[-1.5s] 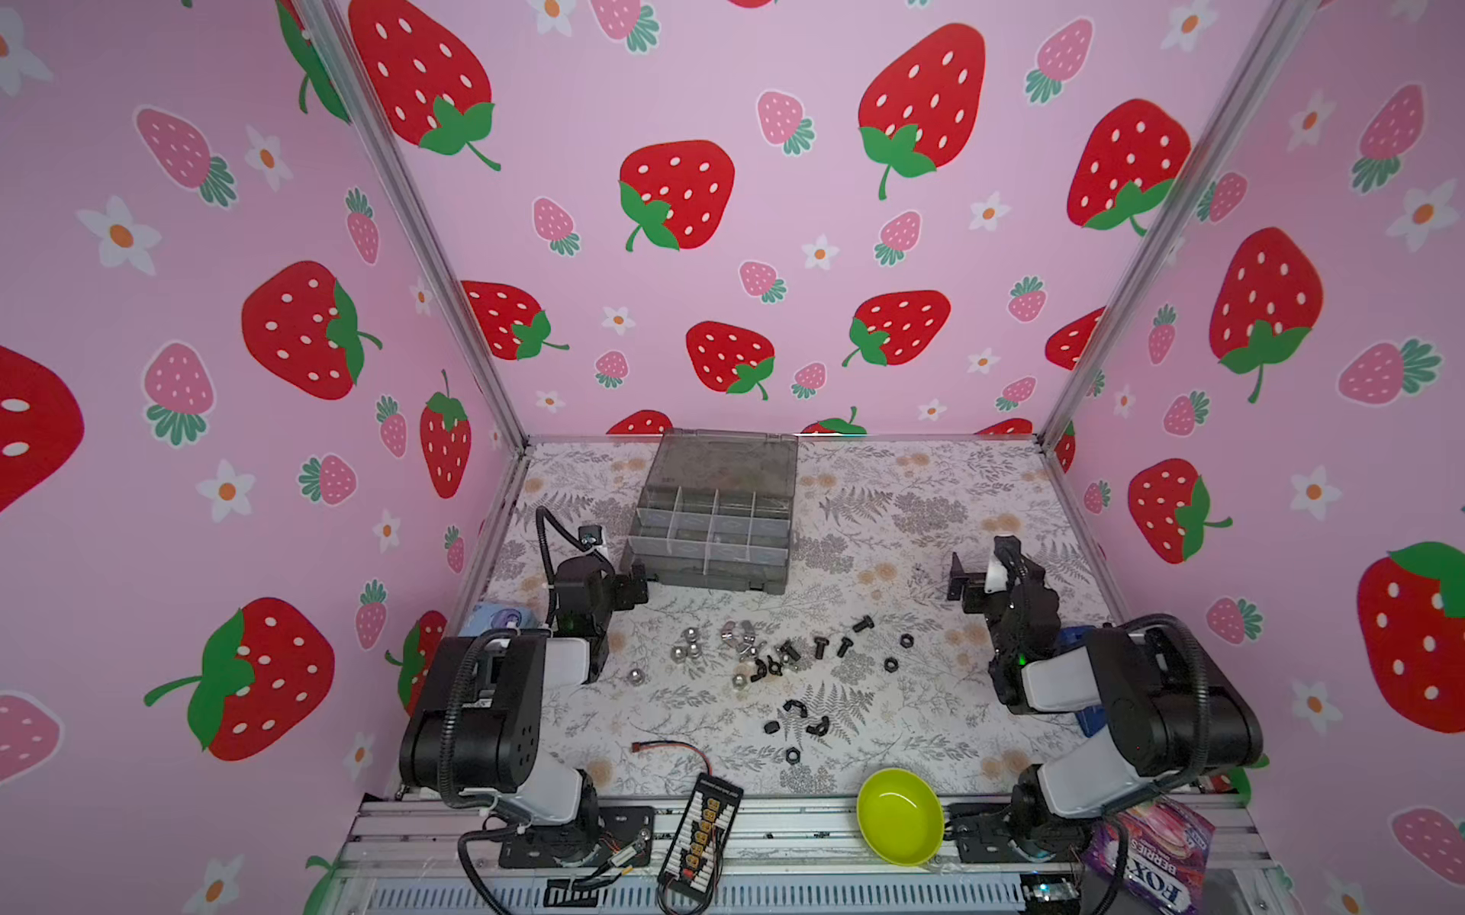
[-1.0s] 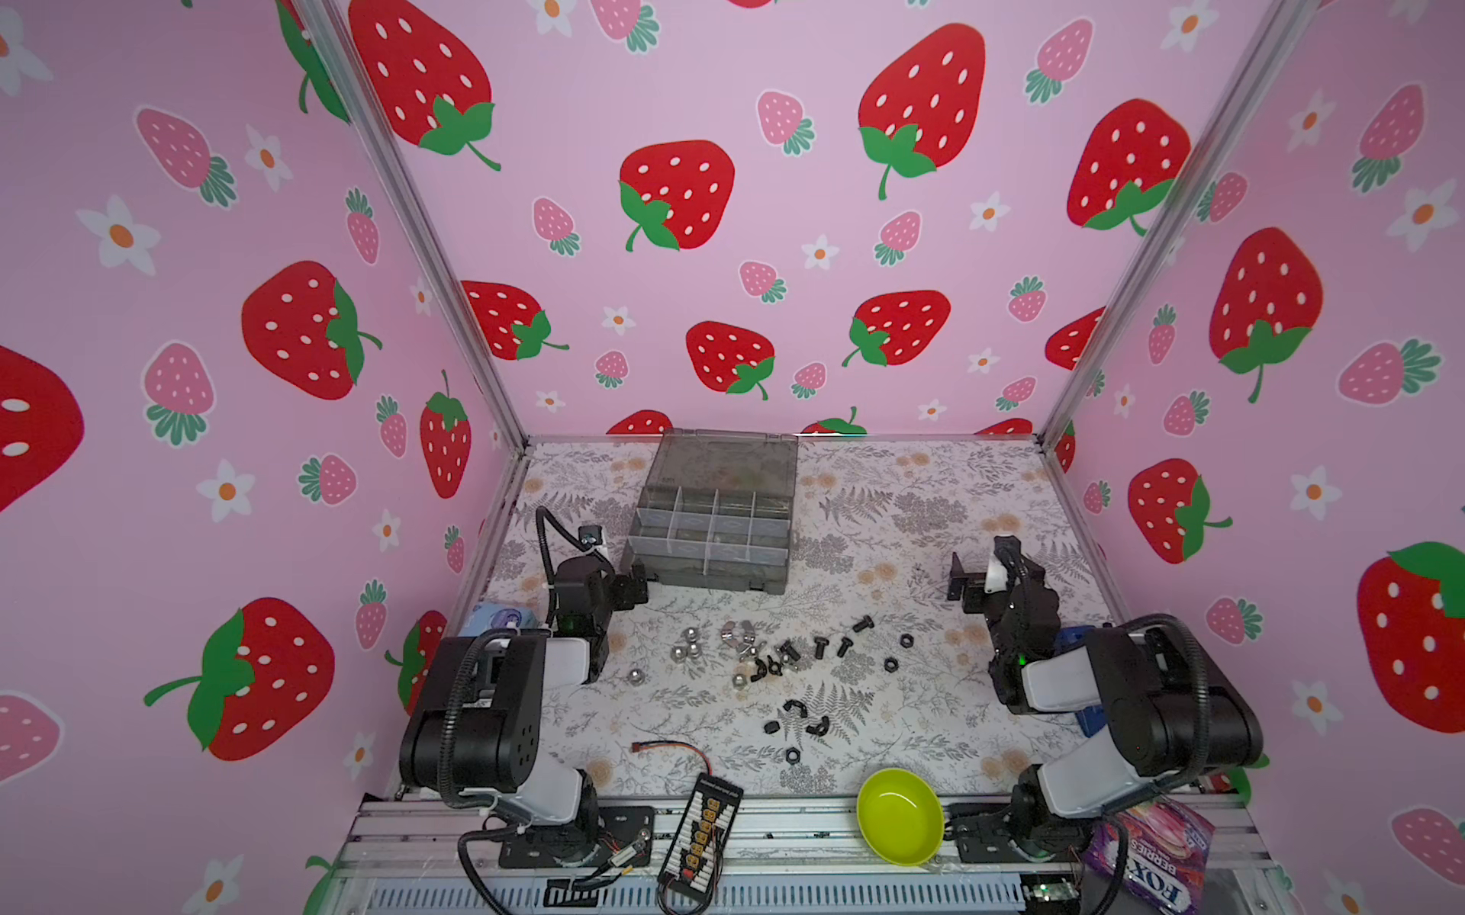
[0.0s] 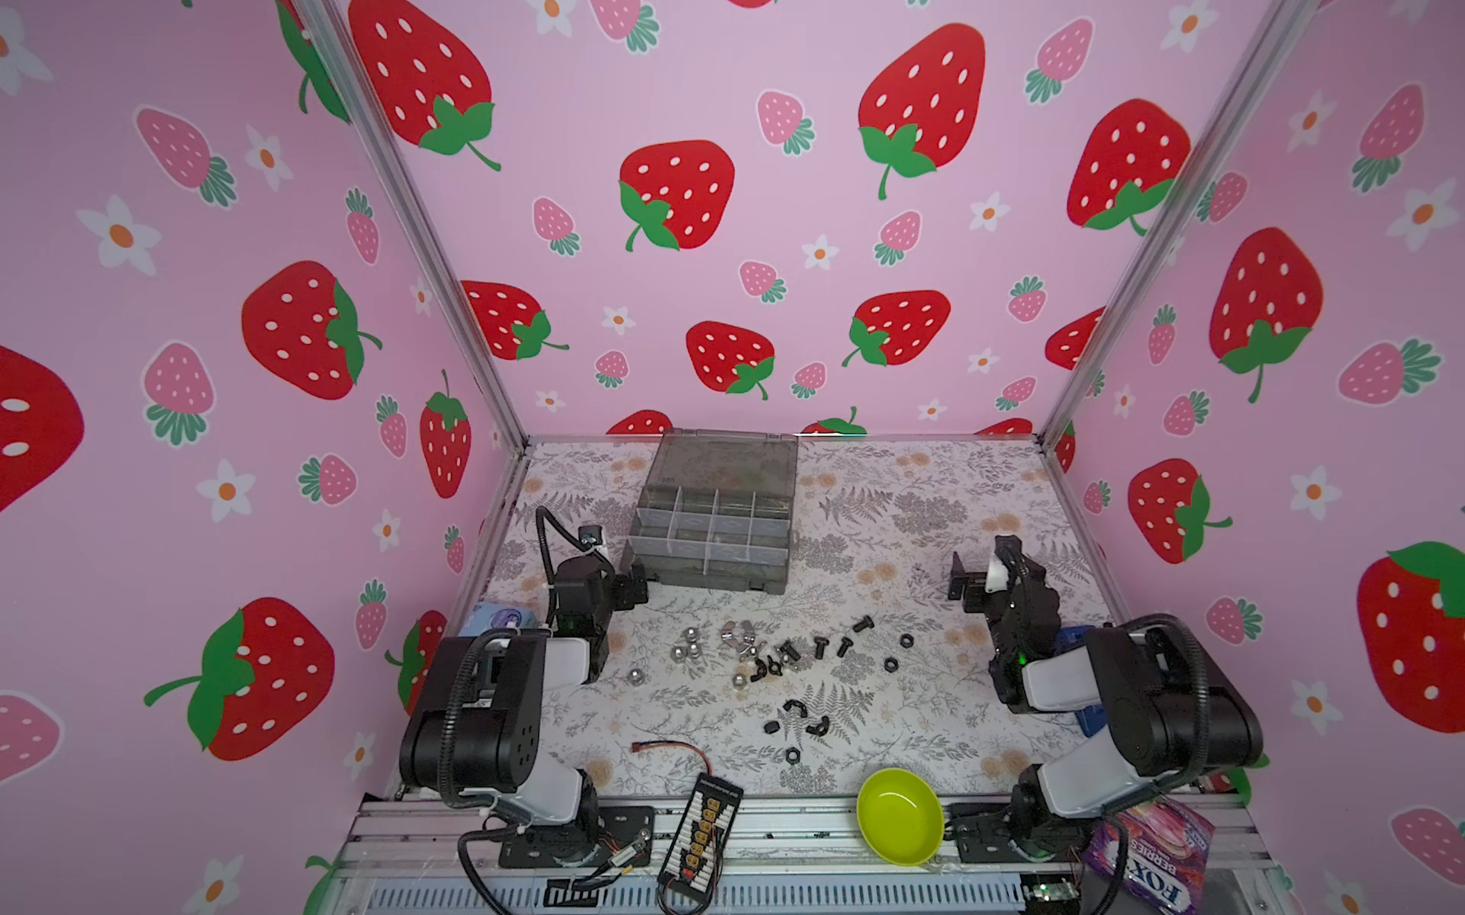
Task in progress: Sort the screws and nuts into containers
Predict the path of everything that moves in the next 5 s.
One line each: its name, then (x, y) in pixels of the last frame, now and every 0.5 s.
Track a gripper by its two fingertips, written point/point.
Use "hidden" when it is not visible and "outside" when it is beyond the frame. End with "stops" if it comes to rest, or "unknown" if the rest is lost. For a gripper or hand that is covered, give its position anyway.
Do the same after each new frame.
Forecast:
robot's left gripper: (585, 565)/(637, 563) (580, 566)/(633, 561) (565, 556)/(620, 548) (545, 546)/(601, 528) (564, 546)/(614, 521) (603, 557)/(647, 535) (630, 560)/(673, 541) (630, 565)/(673, 547) (688, 609)/(731, 609) (730, 643)/(756, 651) (741, 656)/(756, 662)
robot's right gripper: (958, 552)/(1015, 551) (958, 553)/(1015, 551) (966, 536)/(1025, 536) (974, 518)/(1035, 529) (959, 519)/(1017, 538) (946, 532)/(1002, 551) (942, 533)/(997, 552) (943, 531)/(998, 550) (953, 533)/(1007, 556) stops

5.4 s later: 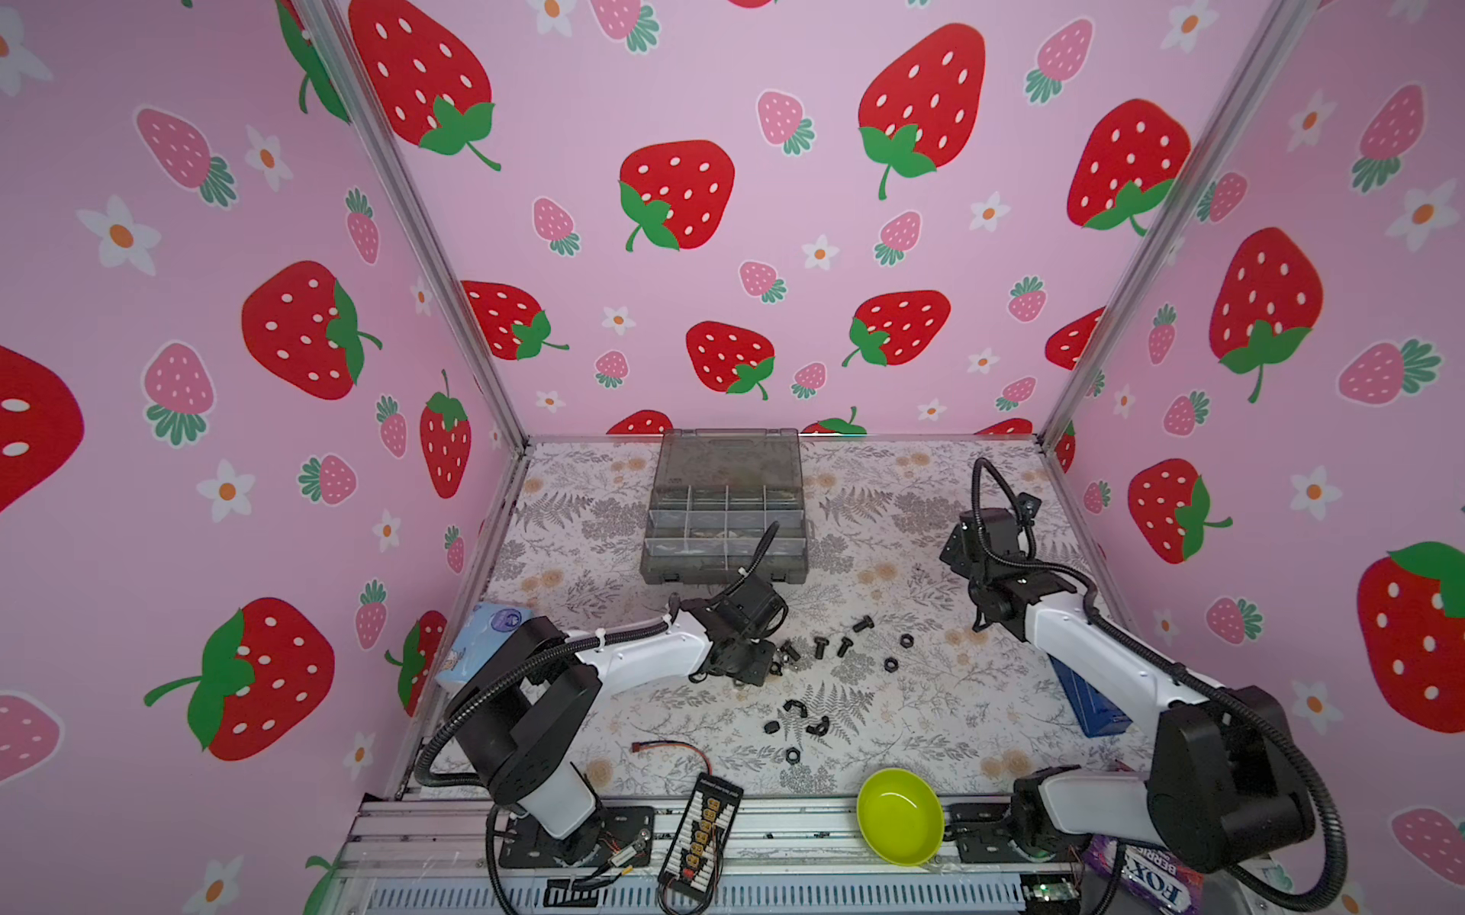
robot's left gripper: (748, 660)/(757, 663) (752, 662)/(754, 663) (754, 643)/(756, 644) (735, 551)/(737, 551) (700, 552)/(702, 552) (693, 554)/(694, 555) (697, 561)/(699, 562) (692, 548)/(704, 555) (714, 575)/(737, 583) (720, 628)/(745, 631) (719, 641)/(740, 644)

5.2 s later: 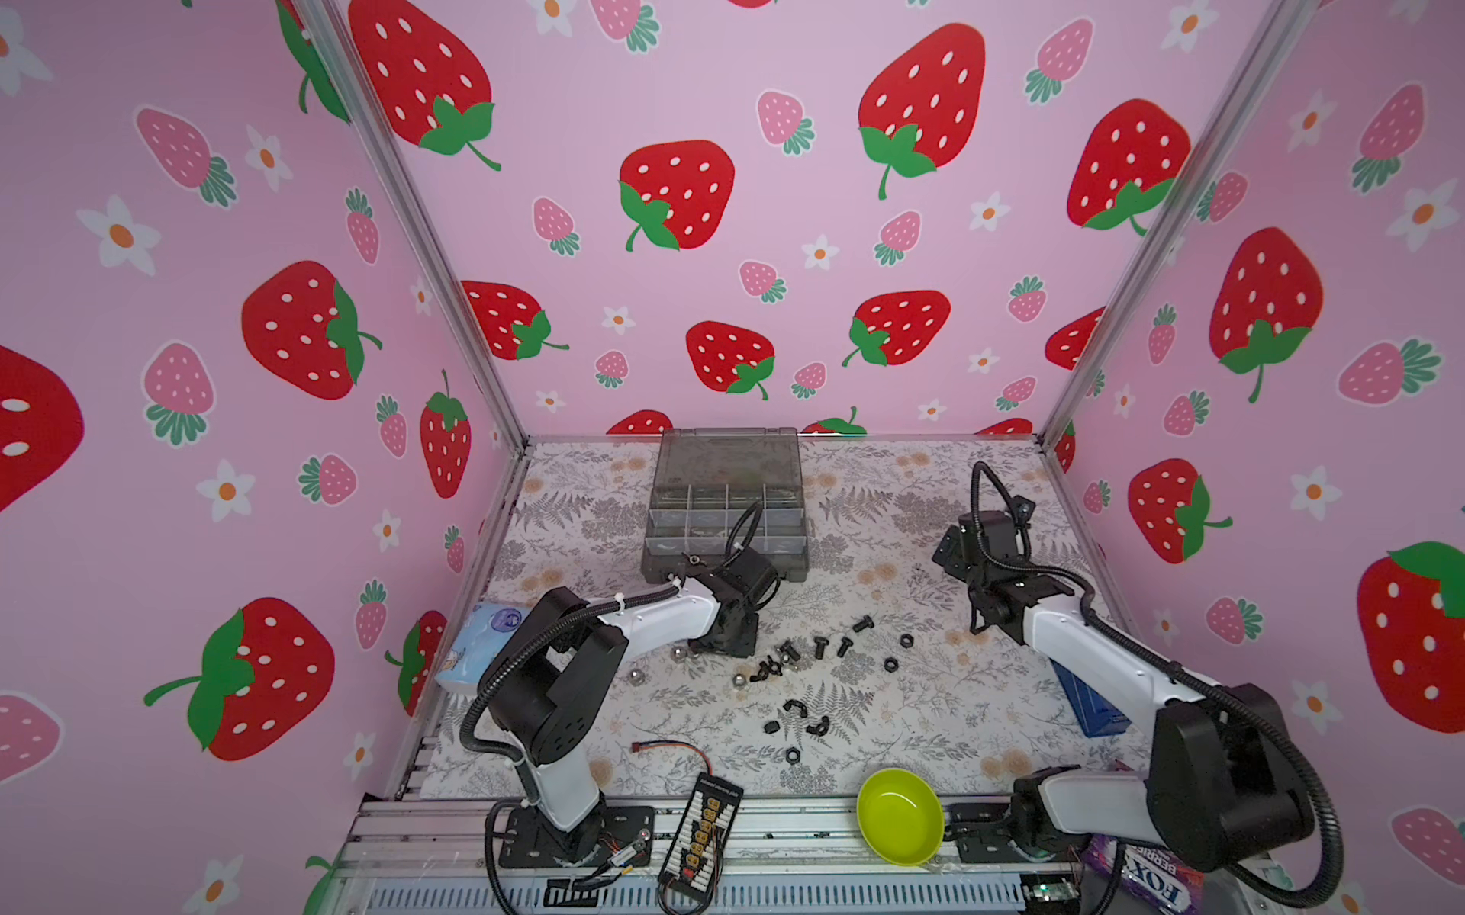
robot's left gripper: (719, 641)/(739, 644) (720, 638)/(736, 641) (726, 636)/(734, 637) (725, 633)/(734, 634) (715, 600)/(724, 601) (694, 531)/(703, 534) (690, 532)/(697, 537) (694, 540)/(701, 545) (694, 540)/(706, 550) (698, 527)/(714, 536) (724, 592)/(745, 596)

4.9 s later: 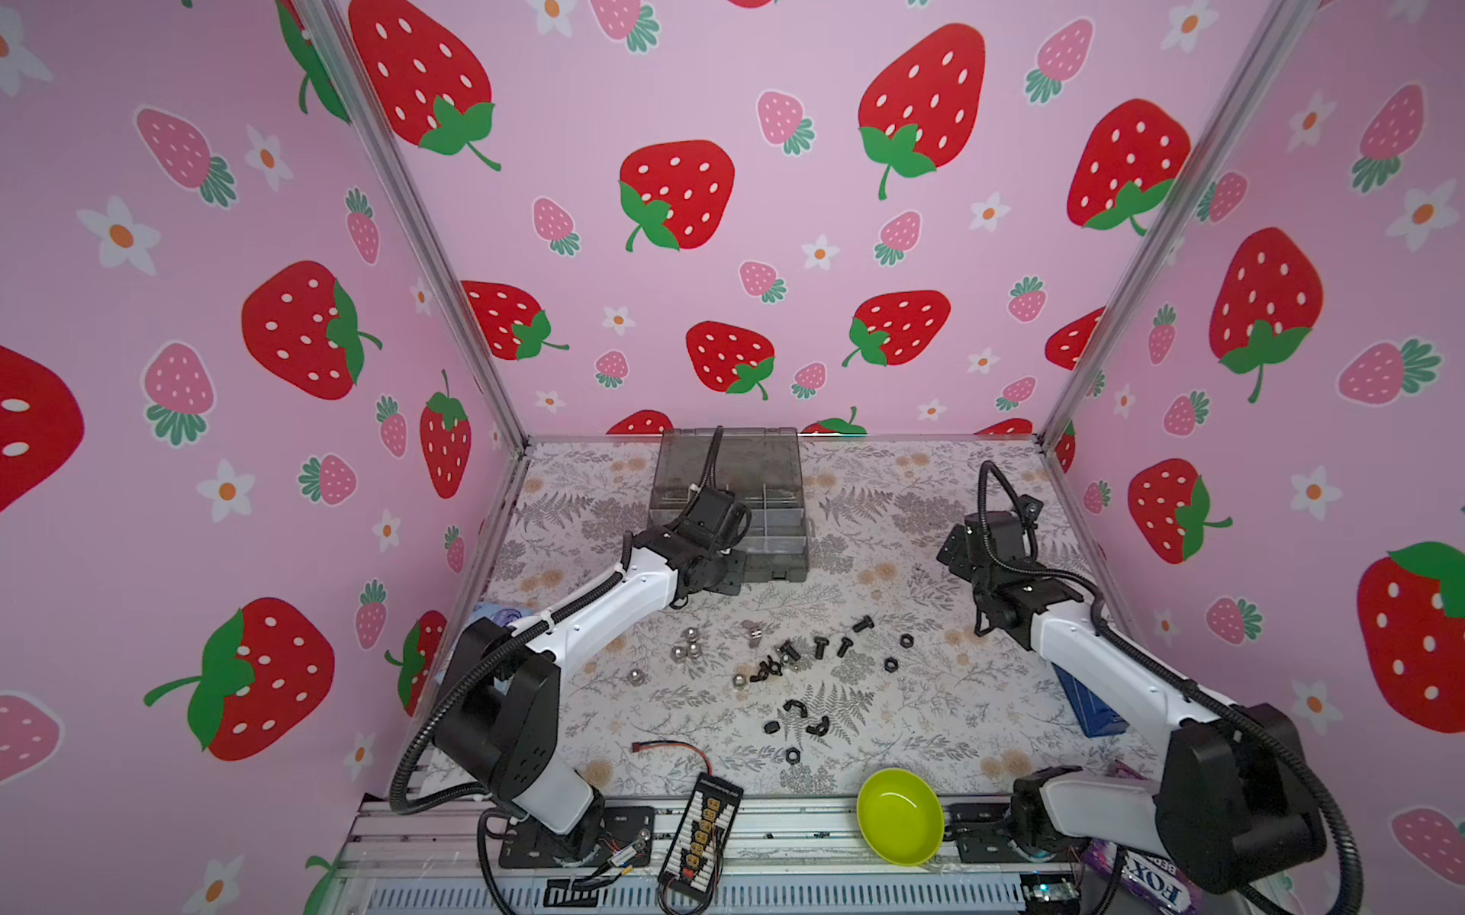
robot's left gripper: (713, 565)/(735, 570) (743, 633)/(768, 636) (744, 647)/(767, 649) (753, 635)/(768, 636) (752, 631)/(768, 633) (754, 628)/(764, 629) (741, 629)/(750, 630) (697, 576)/(706, 577) (687, 543)/(696, 545) (701, 545)/(709, 547) (709, 547)/(717, 549)

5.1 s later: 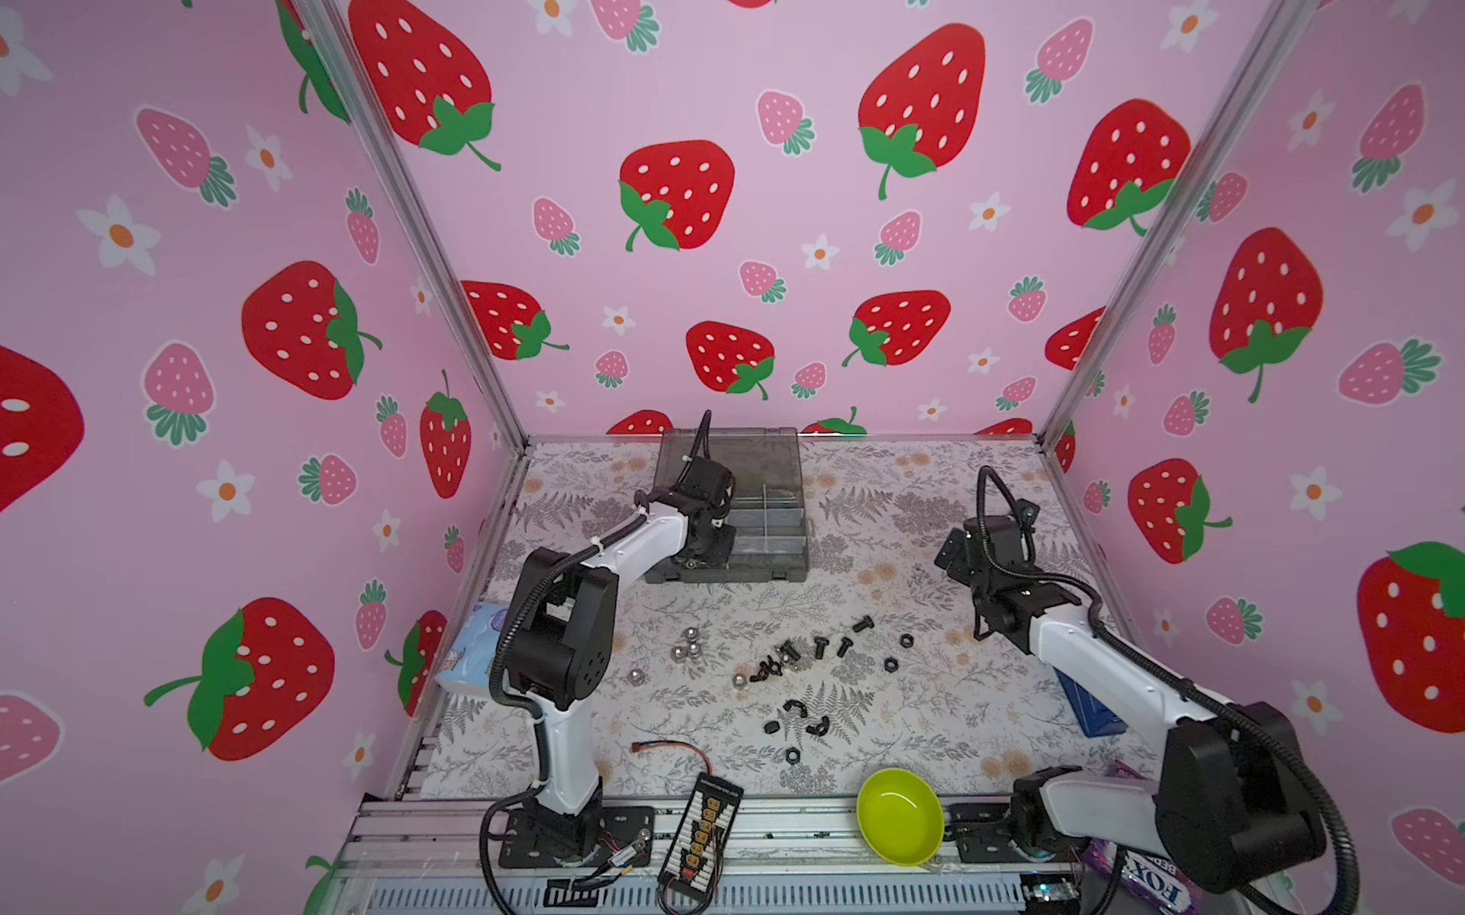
robot's left gripper: (709, 546)/(717, 549) (710, 552)/(718, 554) (709, 555)/(718, 557) (706, 551)/(725, 558) (739, 598)/(758, 610) (758, 655)/(777, 668) (786, 661)/(804, 669) (794, 663)/(816, 670) (792, 669)/(813, 675) (785, 669)/(808, 675) (782, 665)/(798, 669)

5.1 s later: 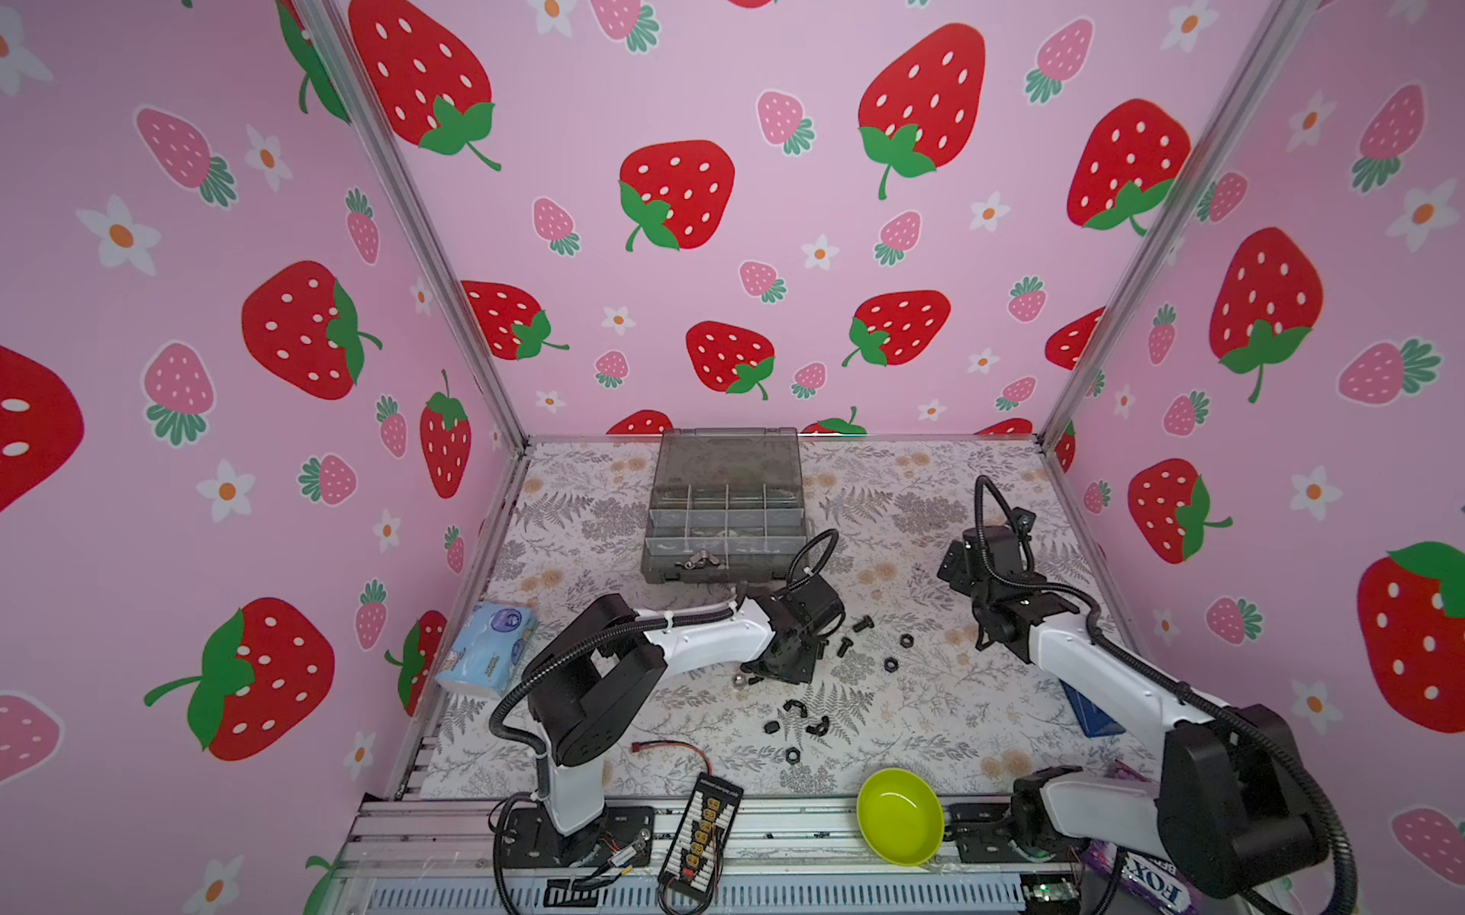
robot's left gripper: (783, 667)/(795, 669) (782, 663)/(785, 664) (778, 623)/(780, 624) (699, 558)/(701, 558) (650, 560)/(652, 559) (650, 555)/(653, 555) (651, 558)/(660, 557) (643, 549)/(668, 546) (615, 552)/(670, 539) (596, 581)/(652, 560) (587, 612)/(638, 584)
robot's right gripper: (958, 550)/(1015, 572) (958, 550)/(1015, 572) (960, 546)/(1016, 569) (960, 546)/(1016, 570) (956, 547)/(1012, 570) (955, 548)/(1011, 570) (955, 549)/(1010, 571) (955, 554)/(1011, 576) (927, 578)/(975, 593) (846, 606)/(889, 609) (813, 643)/(840, 640)

